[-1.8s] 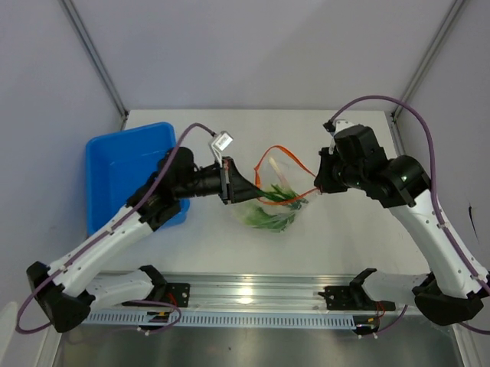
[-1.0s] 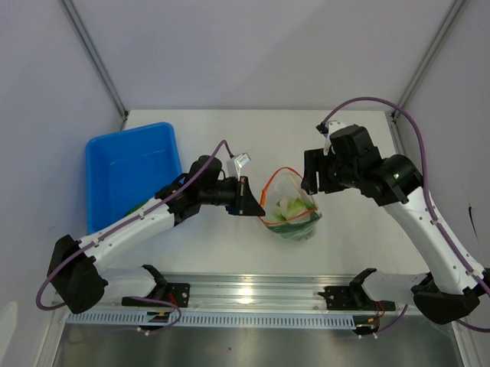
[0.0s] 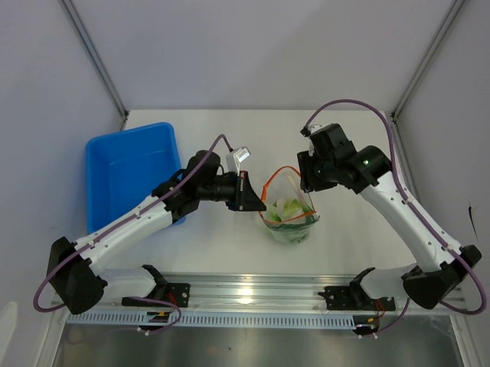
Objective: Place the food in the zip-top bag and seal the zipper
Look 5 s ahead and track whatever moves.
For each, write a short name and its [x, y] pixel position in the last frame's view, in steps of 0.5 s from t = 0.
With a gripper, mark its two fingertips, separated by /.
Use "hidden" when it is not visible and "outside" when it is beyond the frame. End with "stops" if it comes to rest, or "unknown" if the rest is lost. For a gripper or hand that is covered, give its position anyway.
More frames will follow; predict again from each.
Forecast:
clear zip-top bag with orange zipper: [289, 207] [289, 204] [286, 200] [286, 196] [288, 191] [291, 187] stops
green chili pepper: hidden hidden hidden hidden [138, 210] [138, 210] [138, 210] [137, 210] [135, 208] [133, 205] [138, 188]
pale green leafy vegetables: [289, 216] [289, 211] [289, 206] [290, 202] [291, 196] [292, 192] [292, 191] stops
dark green cucumber: [293, 225] [295, 224] [294, 221] [294, 216] [294, 208] [294, 201] stops
robot's left gripper: [266, 208]/[266, 208] [259, 201]/[264, 202] [217, 183]/[239, 184] [163, 199]/[189, 185] [143, 209]/[167, 192] [135, 212]/[152, 193] [148, 215]/[154, 193] [147, 216]/[148, 196] [142, 212]/[143, 199] [137, 209]/[139, 204] [140, 191]/[142, 186]
robot's right gripper: [302, 186]/[313, 183] [299, 180]/[299, 180] [296, 178]/[296, 178] [296, 174]/[296, 174] [297, 172]/[297, 172] [297, 163]/[297, 163] [295, 163]/[295, 163] [295, 162]/[295, 162] [295, 160]/[295, 160] stops

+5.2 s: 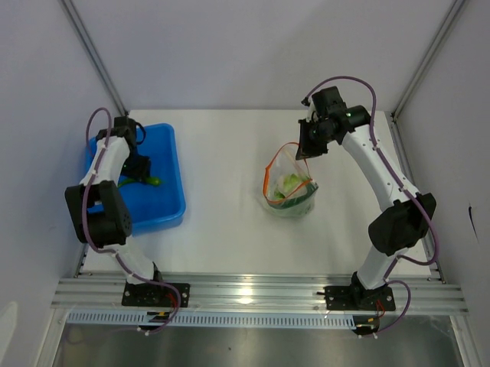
clear zip-top bag with orange zipper: [289, 183] [289, 184] [288, 184] [289, 184] [288, 186] [285, 194] [283, 203] [277, 203] [270, 202] [269, 201] [275, 198]
green chili pepper: [140, 181] [199, 151] [258, 153] [280, 167] [276, 189] [276, 198] [276, 196] [270, 193] [266, 192] [267, 190] [271, 188]
pale green leafy vegetables: [291, 188] [292, 190] [292, 189] [294, 190] [293, 193] [290, 202] [290, 210] [284, 211] [275, 211] [274, 210] [280, 206]
dark green cucumber: [295, 200] [295, 201] [291, 201] [291, 201] [291, 206] [285, 215] [279, 223] [271, 222] [265, 221] [267, 222] [276, 220]
robot's left gripper: [145, 183]/[147, 178] [201, 152]/[205, 147] [280, 148]/[284, 146] [280, 169]/[283, 167] [273, 191]/[276, 188] [277, 198]/[280, 194] [274, 197]/[278, 192] [270, 194]/[275, 189] [263, 188]/[269, 184] [252, 193]/[273, 184] [231, 179]/[246, 178]
robot's right gripper: [297, 158]/[297, 158] [294, 162]/[294, 162] [296, 160]/[296, 160] [301, 159]/[301, 159] [301, 161]/[301, 161] [296, 174]/[296, 174] [294, 179]/[294, 179] [290, 187]/[290, 187] [280, 183]/[280, 183] [278, 181]/[278, 181] [285, 176]/[285, 176]

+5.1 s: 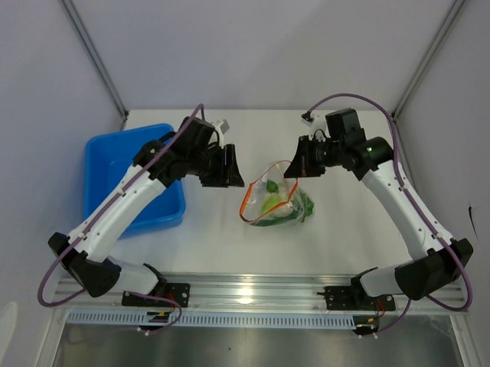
clear zip-top bag with orange zipper: [276, 197] [273, 201] [270, 206] [253, 217] [241, 226] [240, 226] [240, 226] [239, 225] [243, 218] [253, 200] [252, 206]
green chili pepper: [272, 187] [268, 192] [265, 195] [249, 203] [229, 218] [228, 219] [228, 219] [227, 219] [228, 211] [240, 188] [239, 198]
pale green leafy vegetables: [280, 206] [278, 211] [273, 215] [248, 227] [239, 236] [238, 238] [238, 238] [238, 237] [240, 229] [258, 202] [249, 215]
dark green cucumber: [276, 219] [274, 225] [268, 223] [223, 217] [209, 236] [210, 237] [210, 237] [215, 236] [253, 228] [273, 215] [274, 219]
robot's left gripper: [229, 185]/[243, 184] [240, 195]/[253, 196] [252, 205]/[252, 205] [249, 214]/[249, 214] [239, 223]/[239, 223] [236, 219]/[236, 219] [235, 219]/[235, 219] [236, 219]/[236, 219] [232, 218]/[232, 218] [226, 218]/[226, 218] [213, 200]/[213, 200]
robot's right gripper: [285, 175]/[285, 175] [283, 177]/[283, 177] [281, 180]/[281, 180] [283, 193]/[294, 195] [289, 221]/[302, 218] [278, 208]/[291, 203] [269, 194]/[282, 191] [266, 208]/[275, 205] [266, 201]/[266, 201] [277, 187]/[277, 187] [285, 180]/[285, 180]

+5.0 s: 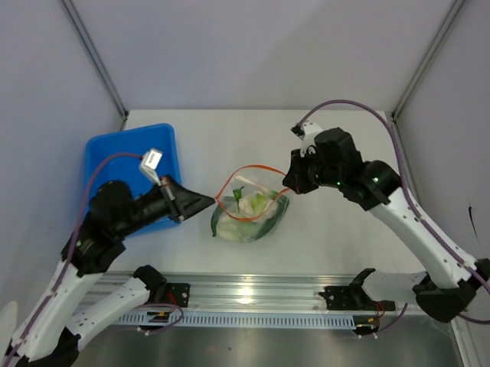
clear zip-top bag with orange zipper: [251, 206] [278, 223] [273, 225] [272, 226] [266, 222] [259, 223] stops
green chili pepper: [238, 197] [268, 213] [263, 213] [262, 213] [255, 214] [247, 217] stops
pale green leafy vegetables: [248, 215] [284, 229] [279, 229] [277, 229] [266, 230] [258, 235] stops
dark green cucumber: [273, 219] [299, 240] [294, 241] [291, 243] [283, 240] [276, 244] stops
robot's left gripper: [216, 199]/[216, 199] [223, 236]/[225, 235] [231, 232]/[240, 230] [243, 240]/[251, 236] [254, 231]/[254, 231] [249, 223]/[249, 223] [245, 222]/[245, 222] stops
robot's right gripper: [284, 182]/[284, 182] [286, 208]/[286, 208] [282, 206]/[282, 206] [280, 206]/[280, 206] [282, 201]/[282, 201] [278, 188]/[293, 180] [281, 210]/[292, 198] [279, 213]/[289, 202] [280, 211]/[284, 206] [279, 210]/[280, 209] [277, 214]/[280, 210]

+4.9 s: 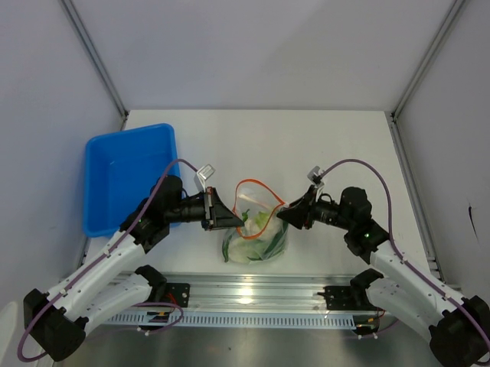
robot's left gripper: [244, 223]/[244, 223] [243, 223]/[243, 223] [235, 225]/[239, 224] [217, 209]/[227, 212] [241, 190]/[251, 207] [267, 190]/[271, 204] [272, 197]/[275, 208] [276, 202]/[278, 210] [279, 206]/[279, 207] stops
robot's right gripper: [277, 214]/[280, 210] [280, 212]/[280, 212] [280, 204]/[280, 204] [275, 207]/[275, 207] [273, 209]/[273, 209] [274, 210]/[274, 210] [274, 211]/[274, 211] [274, 210]/[274, 210] [274, 211]/[274, 211] [270, 219]/[275, 211] [265, 219]/[268, 210]

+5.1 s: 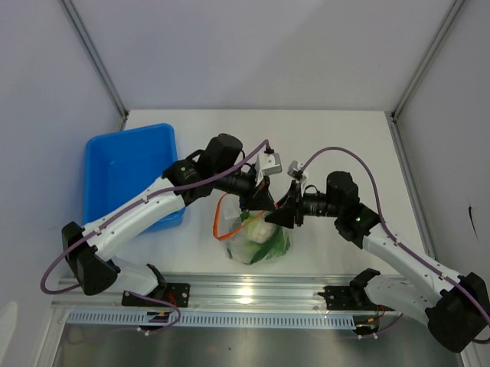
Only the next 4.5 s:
clear zip-top bag with orange zipper: [252, 230] [253, 232] [262, 238] [271, 238] [265, 239] [259, 241] [257, 248] [256, 248] [257, 241] [263, 236]
green chili pepper: [245, 217] [245, 217] [252, 223] [259, 223] [252, 225] [247, 228] [245, 233] [245, 232] [248, 226] [252, 222]
pale green leafy vegetables: [258, 238] [260, 238] [271, 241] [280, 239] [274, 241] [269, 244] [267, 249] [266, 249] [267, 244] [271, 239]
dark green cucumber: [266, 247] [264, 246] [273, 247] [277, 243] [278, 246] [277, 249] [275, 255] [273, 255] [268, 249] [269, 244]
robot's left gripper: [276, 208]/[276, 209] [274, 206]/[274, 207] [269, 208]/[269, 208] [264, 210]/[264, 211] [266, 212]/[266, 212] [265, 214]/[265, 214] [263, 218]/[263, 219] [263, 218]/[263, 218] [263, 210]/[263, 211] [262, 208]/[262, 208]
robot's right gripper: [265, 218]/[267, 212] [263, 216]/[263, 216] [268, 215]/[268, 215] [272, 208]/[272, 208] [269, 210]/[269, 210] [263, 224]/[264, 216] [257, 230]/[258, 226] [255, 226]/[255, 226] [256, 217]/[256, 217] [258, 210]/[258, 210]

